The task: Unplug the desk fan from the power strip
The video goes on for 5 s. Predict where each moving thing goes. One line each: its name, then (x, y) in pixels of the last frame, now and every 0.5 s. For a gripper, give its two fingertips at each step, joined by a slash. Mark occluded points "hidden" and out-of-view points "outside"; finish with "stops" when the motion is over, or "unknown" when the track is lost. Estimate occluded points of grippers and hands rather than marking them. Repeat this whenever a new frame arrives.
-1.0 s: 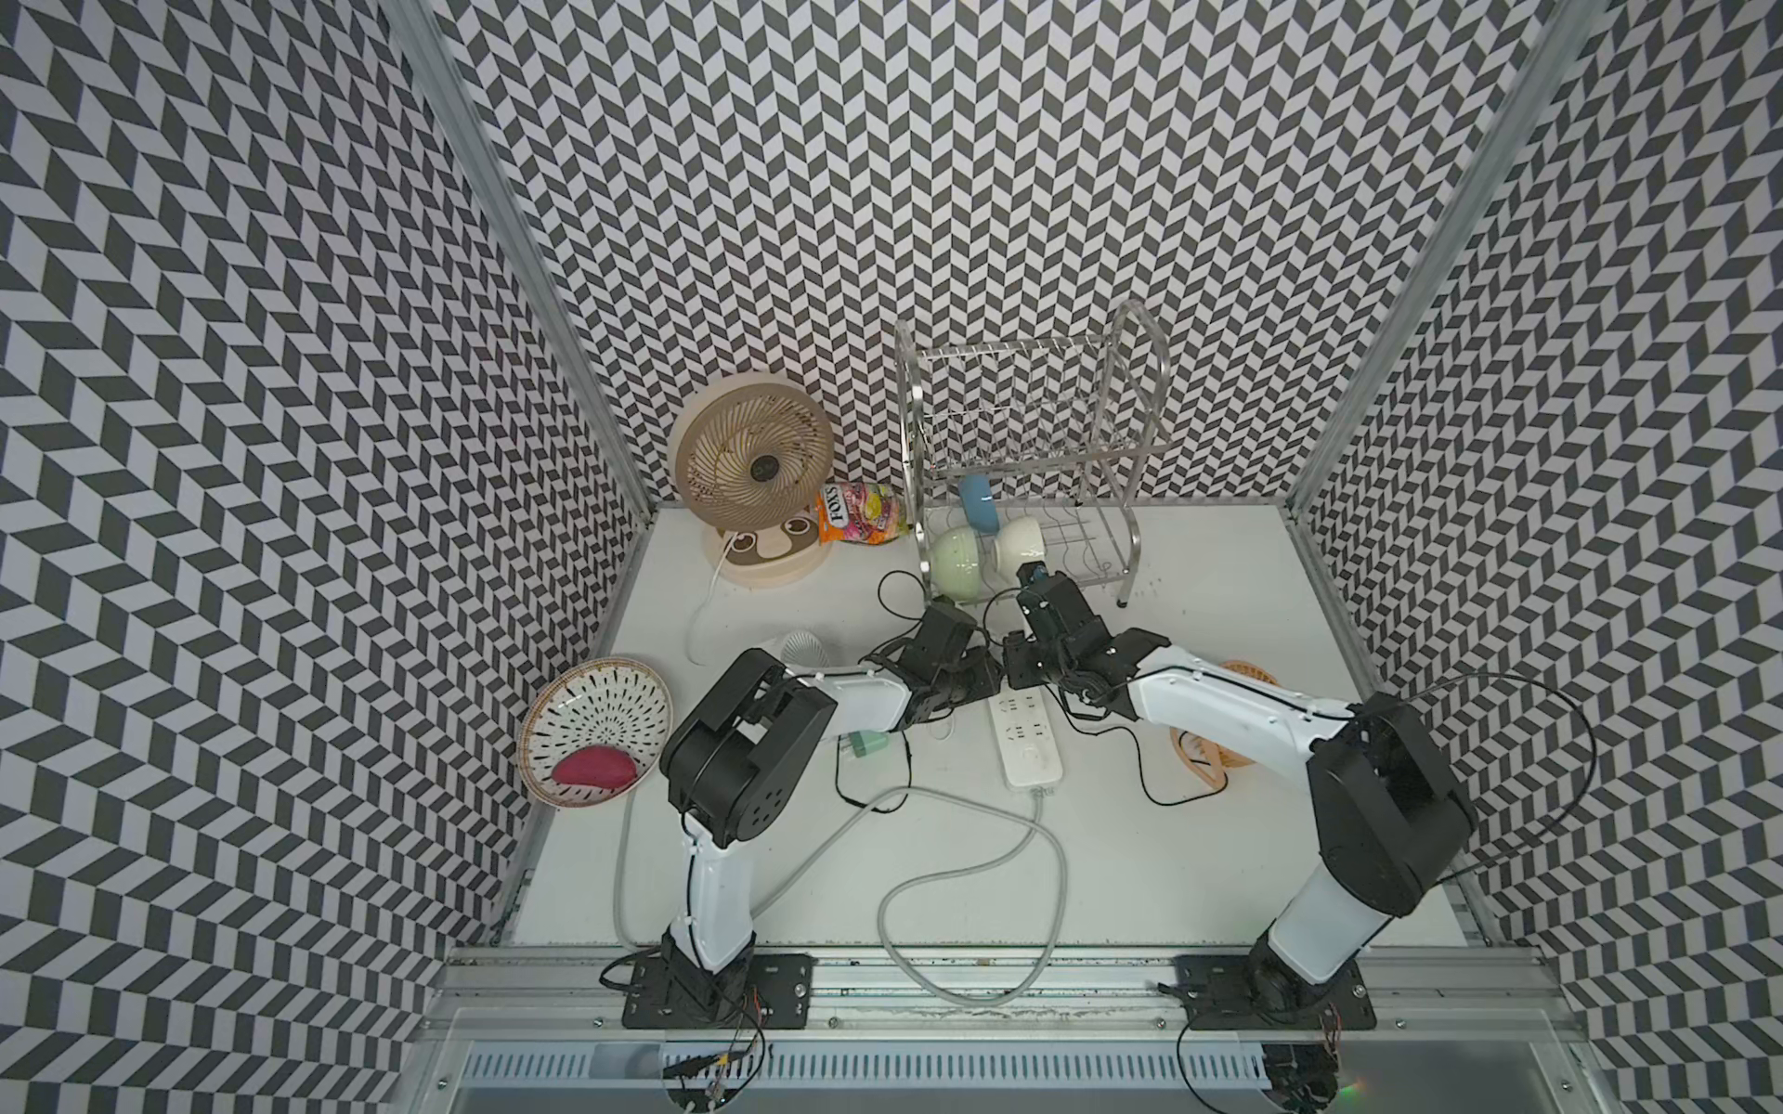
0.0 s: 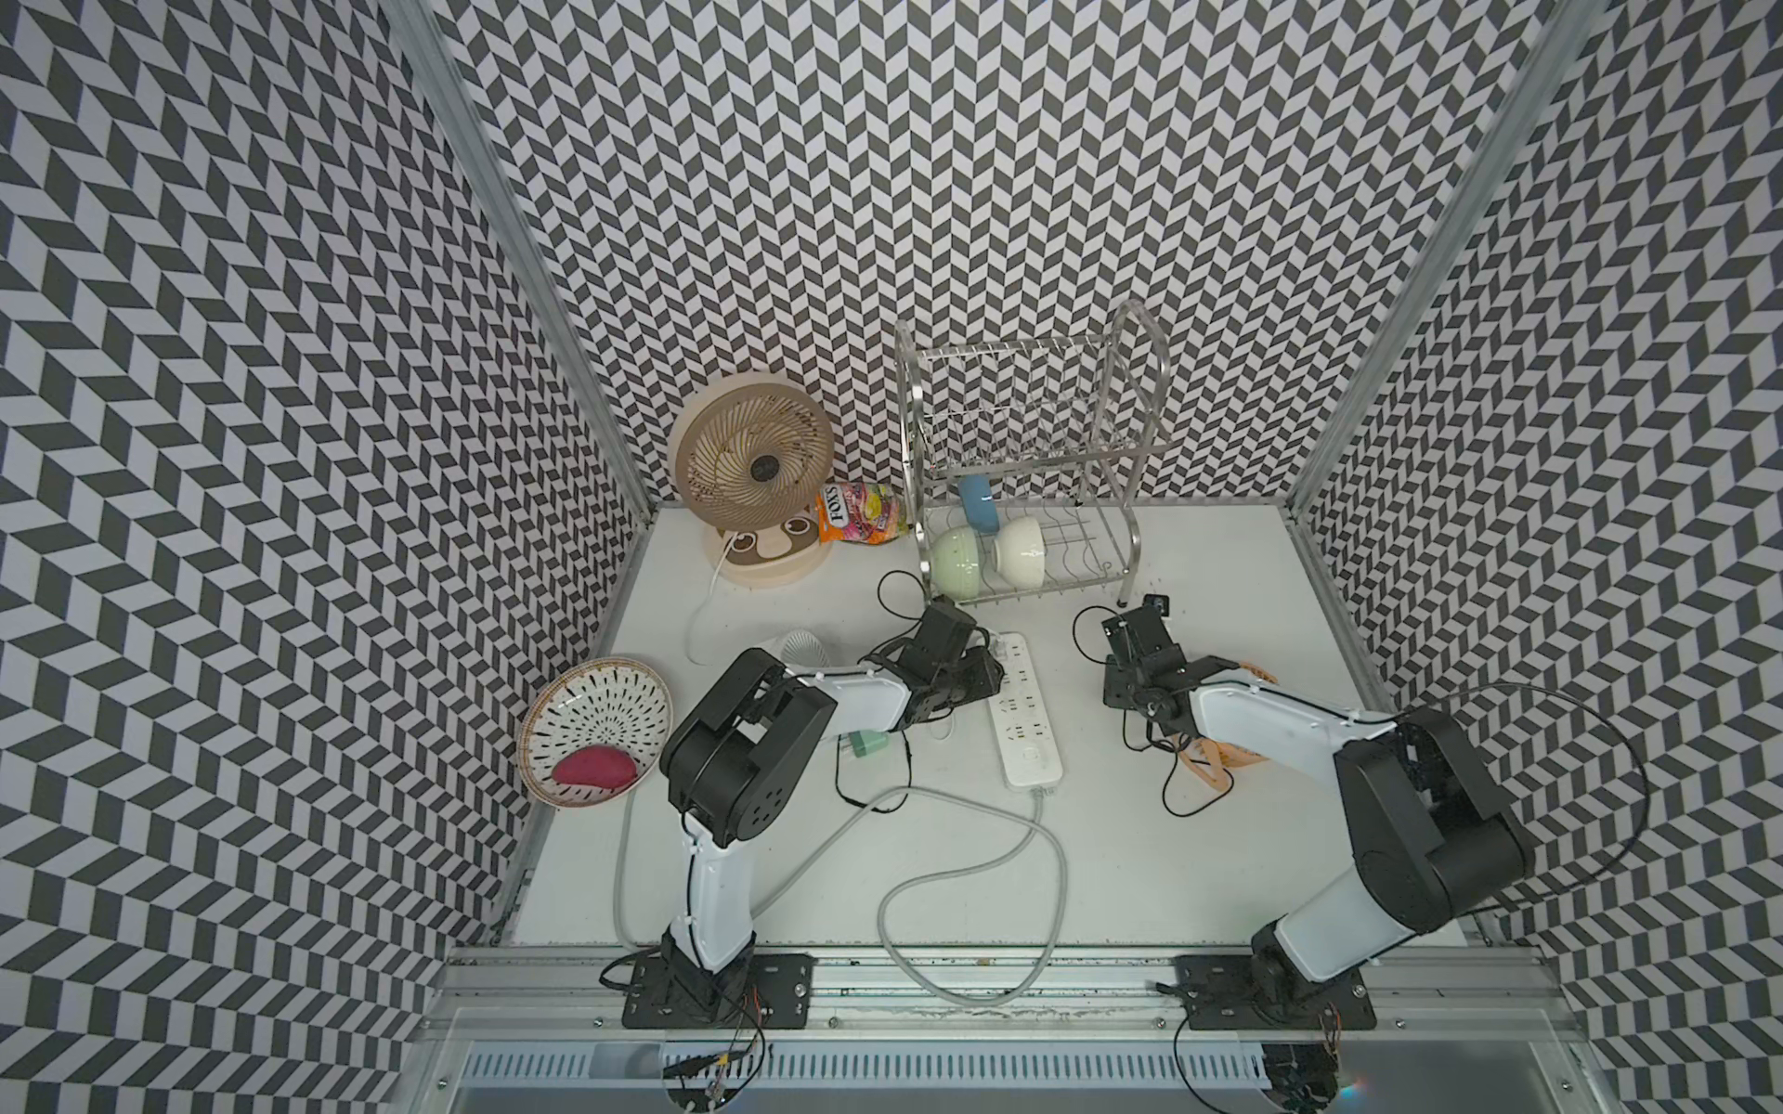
robot's right gripper: (1120, 675)/(1167, 680) (1053, 618)/(1096, 615) (984, 639)/(1010, 633) (992, 645)/(1011, 640) stops

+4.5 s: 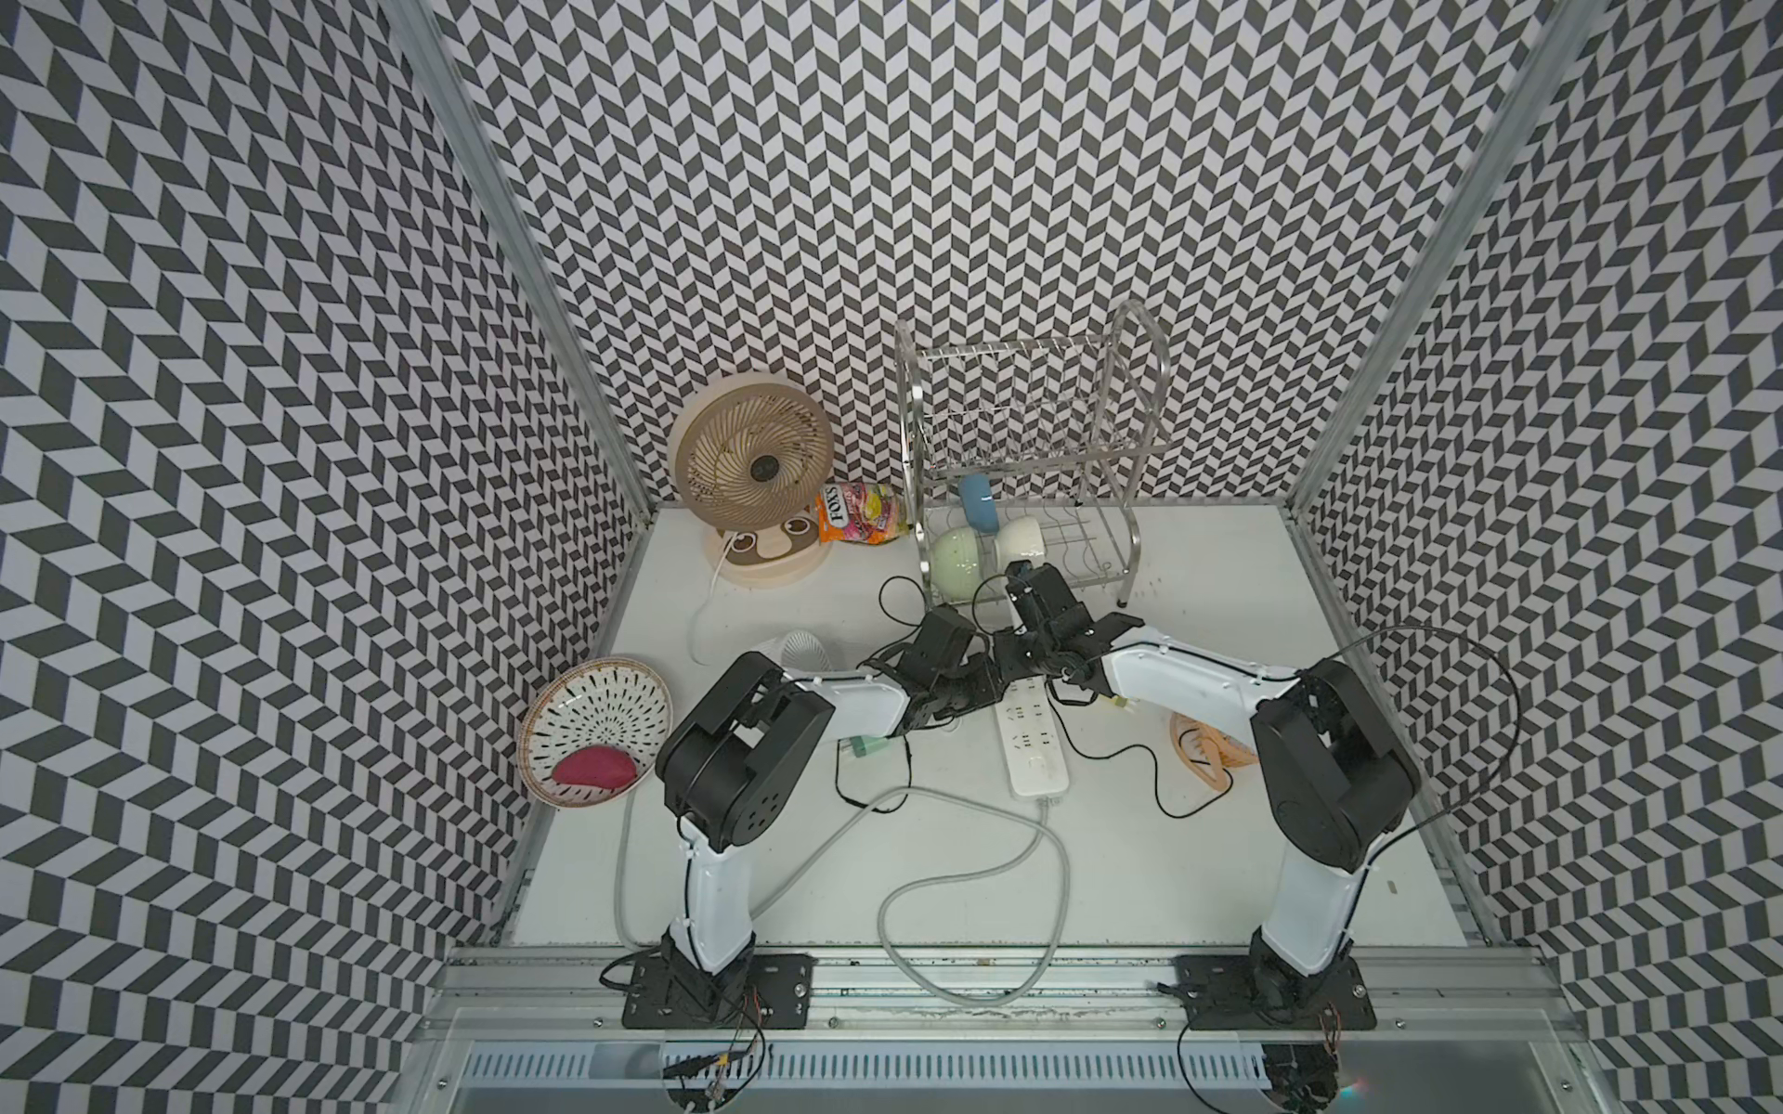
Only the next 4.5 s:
small white fan: (794, 680) (794, 680) (794, 680) (794, 680) (794, 680) hidden (794, 680) (798, 679) (820, 678) (833, 677)
robot's left gripper: (984, 690)/(1003, 683) (984, 691)/(1003, 684) (984, 691)/(1003, 683) (967, 686)/(995, 681) (922, 625)/(952, 624) (797, 604)/(841, 592) (685, 656)/(751, 619) (654, 665)/(720, 630) (686, 659)/(755, 639) (691, 646)/(760, 631)
robot's right gripper: (1000, 648)/(1005, 647) (997, 647)/(1003, 646) (982, 605)/(987, 603) (993, 607)/(998, 606) (947, 654)/(951, 653) (908, 658)/(953, 644) (1183, 564)/(1250, 586) (1192, 626)/(1260, 637) stops

